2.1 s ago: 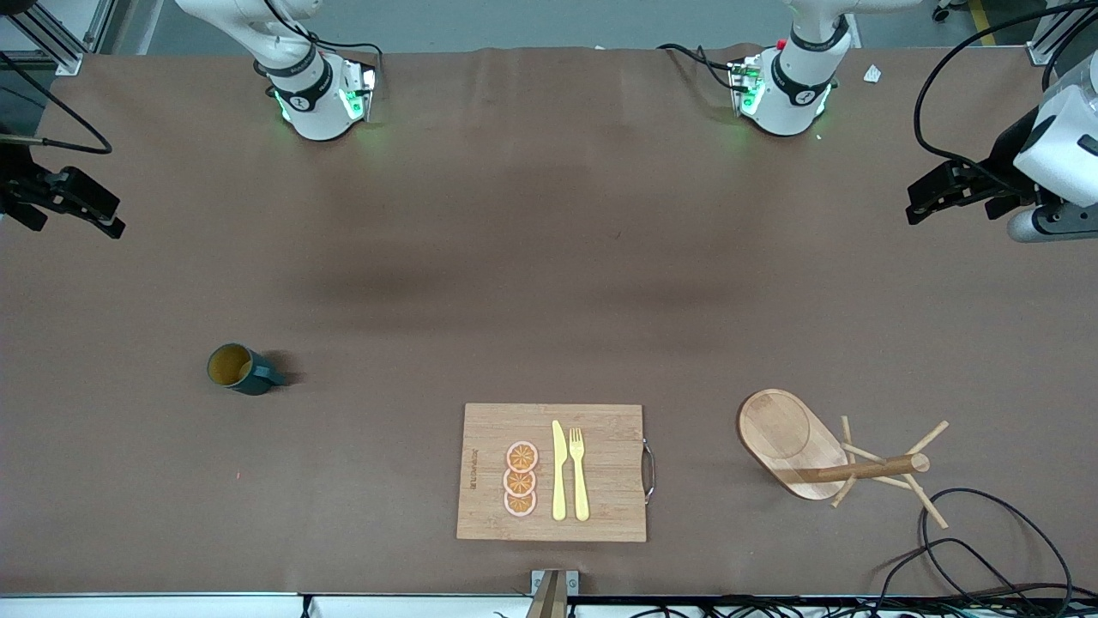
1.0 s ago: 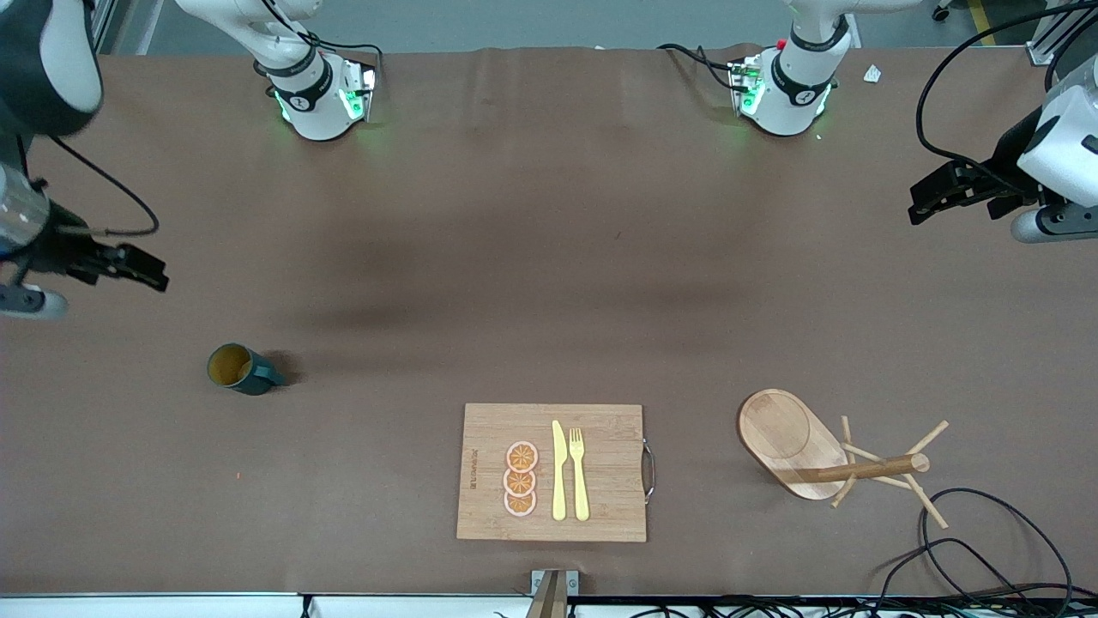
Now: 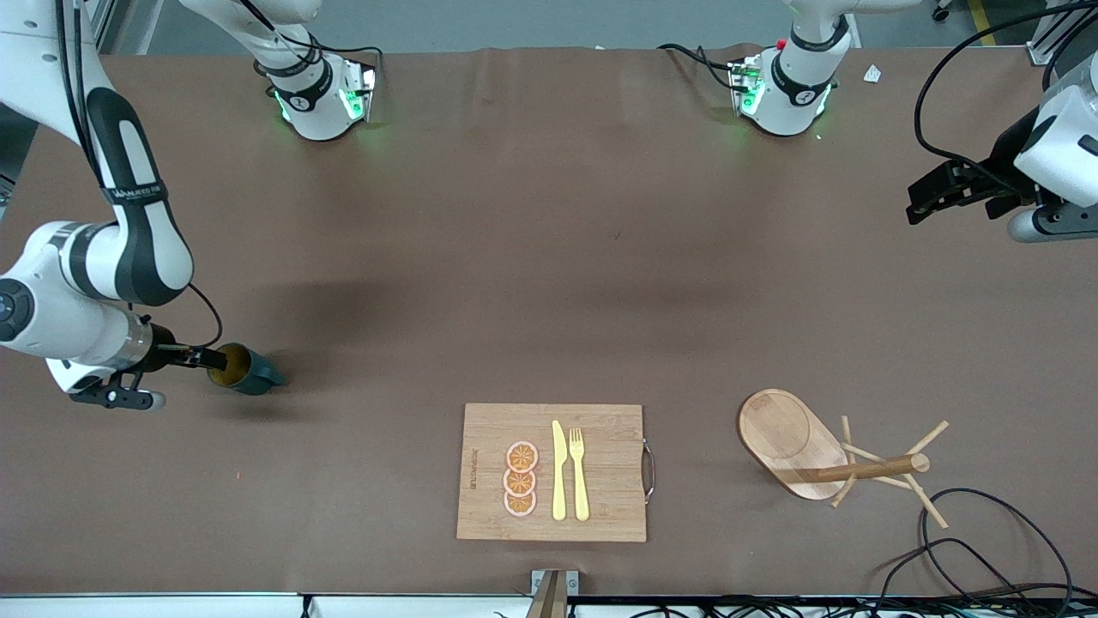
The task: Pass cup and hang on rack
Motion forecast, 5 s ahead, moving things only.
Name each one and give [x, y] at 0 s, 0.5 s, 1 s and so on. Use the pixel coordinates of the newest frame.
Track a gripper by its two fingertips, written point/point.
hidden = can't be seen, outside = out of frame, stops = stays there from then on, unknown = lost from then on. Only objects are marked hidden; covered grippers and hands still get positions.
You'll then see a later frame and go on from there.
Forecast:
dark teal cup: [244, 369] [269, 370] [294, 371] [319, 372] [467, 333] [575, 318] [596, 323] stops
robot's left gripper: [911, 219]/[984, 214] [910, 218]/[983, 214] [907, 217]/[980, 213] [908, 218]/[981, 213] [908, 217]/[981, 213] [901, 216]/[974, 213] [888, 213]/[962, 212] [891, 213]/[965, 212] [899, 215]/[972, 212] [881, 212]/[955, 211] [773, 214]/[845, 217]
robot's right gripper: [172, 359]/[219, 365] [194, 364]/[218, 366] [218, 369]/[220, 369] [284, 375]/[286, 375] [433, 337]/[435, 337] [549, 316]/[551, 316] [574, 321]/[576, 321] [575, 321]/[580, 322] [549, 332]/[587, 338] [430, 369]/[487, 376] [229, 385]/[294, 387]

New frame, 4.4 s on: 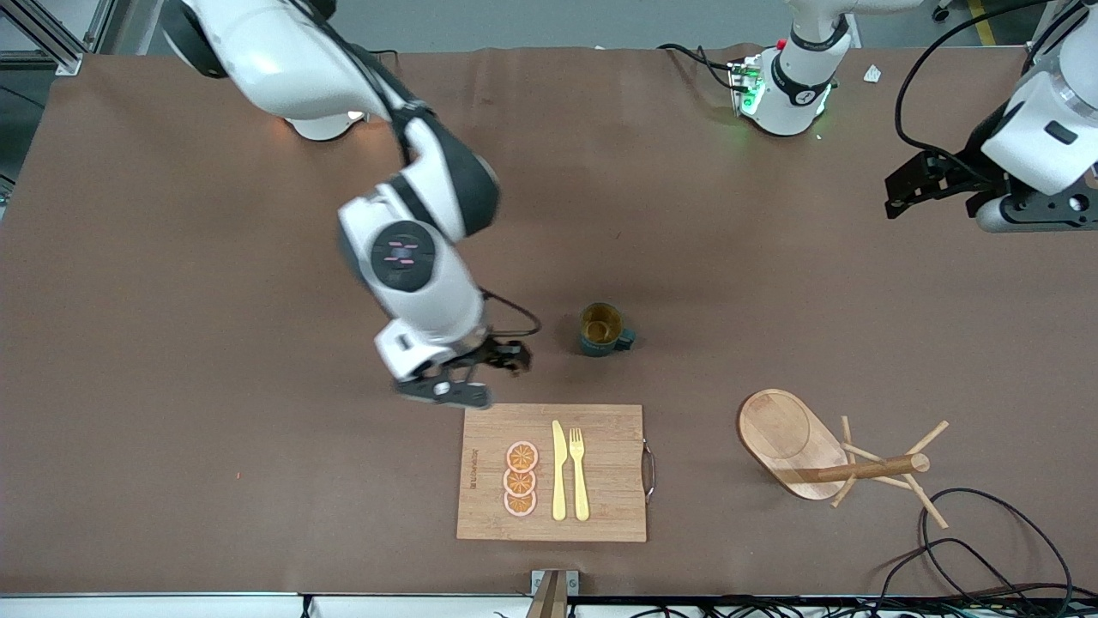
robot's left gripper: [889, 213]/[962, 212] [790, 208]/[862, 212] [696, 224]/[763, 212] [609, 236]/[666, 212] [552, 215]/[600, 187] [551, 221]/[597, 189] [581, 247]/[626, 212] [626, 278]/[676, 246] [669, 320]/[726, 296] [651, 318]/[708, 299] [592, 312]/[641, 291]
robot's right gripper: [456, 363]/[511, 371] [256, 388]/[320, 389] [99, 356]/[168, 360] [24, 298]/[97, 307] [32, 252]/[104, 262] [50, 232]/[119, 241] [38, 229]/[108, 239] [39, 222]/[109, 232] [35, 217]/[106, 227] [28, 217]/[101, 225] [37, 211]/[109, 217]

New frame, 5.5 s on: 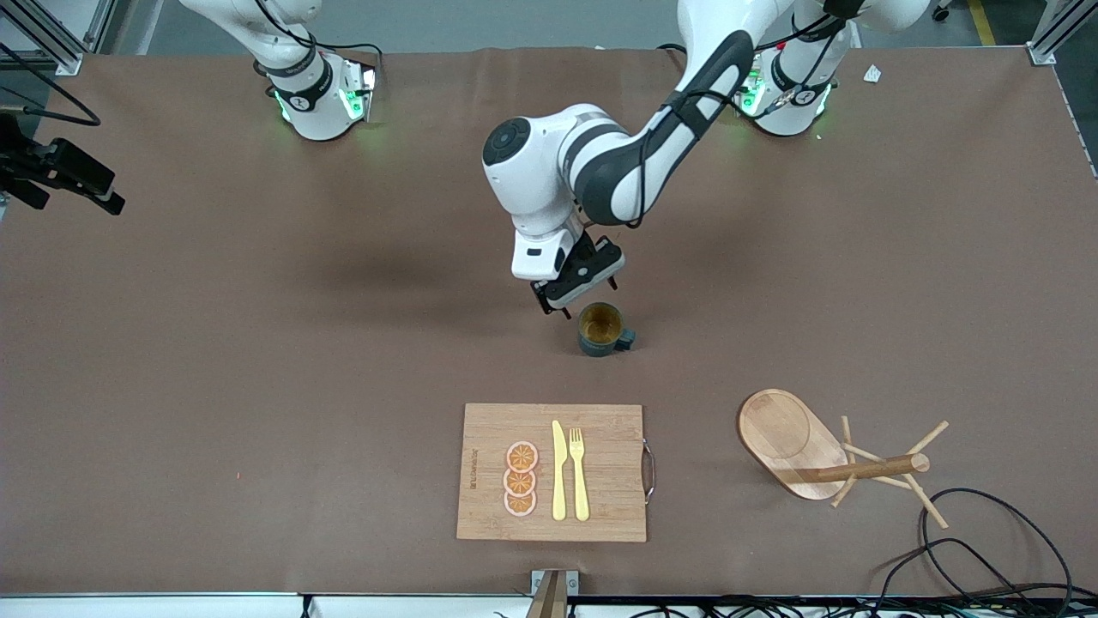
robot's left gripper: [568, 314]/[610, 287] [562, 316]/[600, 286] [551, 314]/[585, 283] [556, 310]/[589, 281] [562, 316]/[596, 288] [566, 328]/[601, 302] [576, 341]/[611, 314] [583, 348]/[617, 321] [586, 349]/[616, 325] [580, 349]/[611, 326] [569, 341]/[601, 316]

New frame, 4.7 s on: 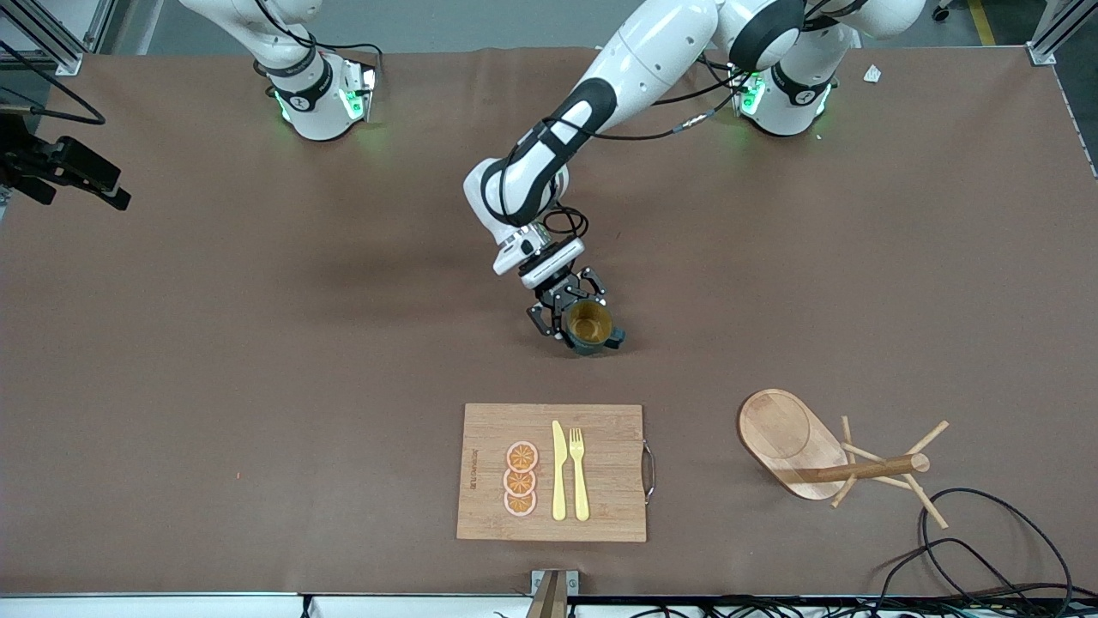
dark teal cup: [590, 326] [589, 323] [593, 319] [628, 341] [669, 364] [731, 386] [779, 403] [803, 413] [813, 420] [823, 426] [832, 431]
robot's left gripper: [574, 345]/[605, 322] [569, 343]/[601, 318] [566, 340]/[597, 310] [594, 359]/[623, 324] [652, 384]/[674, 343] [718, 412]/[731, 367] [775, 433]/[777, 384] [792, 440]/[791, 391] [801, 449]/[796, 400] [818, 454]/[811, 405] [828, 459]/[821, 412]

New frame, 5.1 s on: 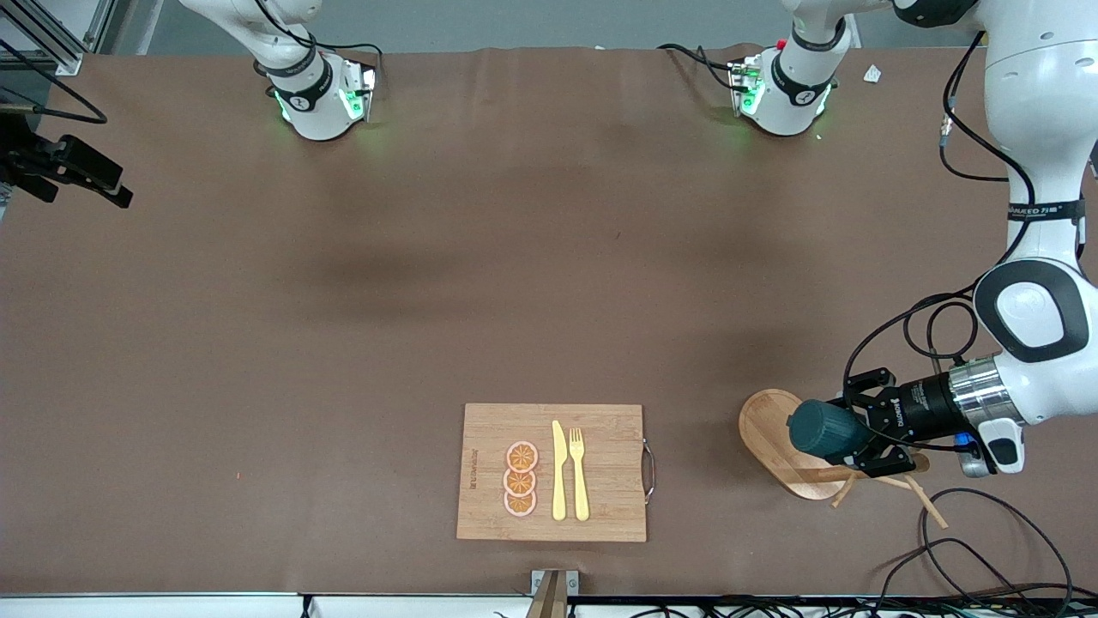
dark teal cup: [834, 433] [837, 442] [837, 449] stops
robot's left gripper: [828, 460]/[822, 413] [832, 468]/[825, 421] [837, 473]/[828, 427] [843, 475]/[834, 428] [842, 480]/[832, 427] [844, 473]/[840, 421] [838, 416]/[855, 372] [864, 323]/[902, 287] [863, 299]/[917, 269] [881, 287]/[942, 262] [909, 257]/[982, 248]

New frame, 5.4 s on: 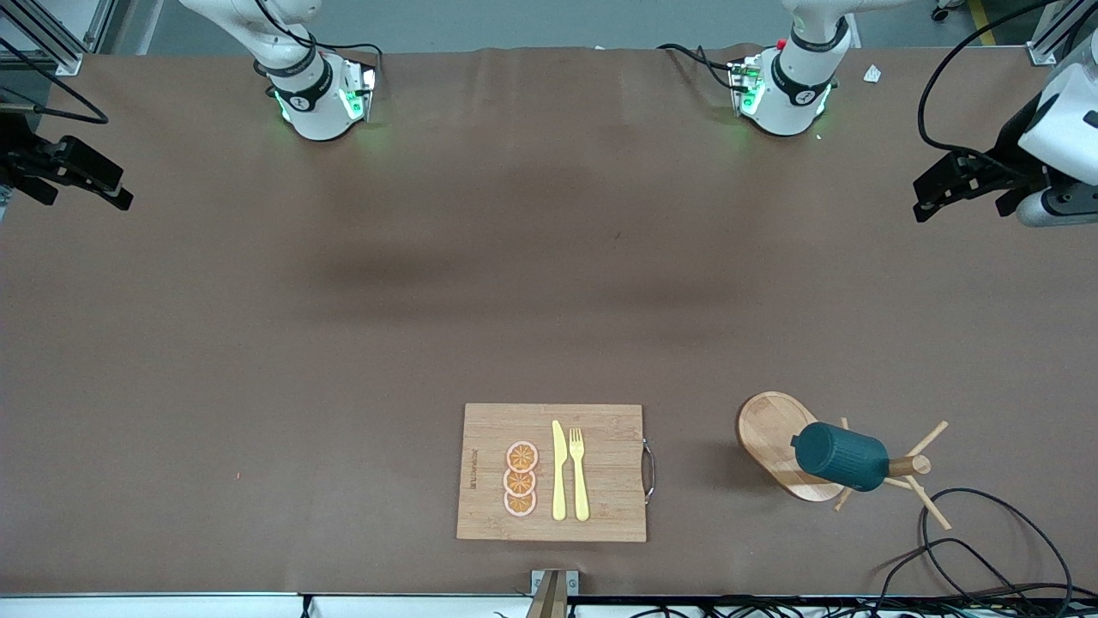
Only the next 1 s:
robot's left gripper: [919, 216]/[994, 211] [918, 191]/[991, 185] [907, 187]/[978, 182]

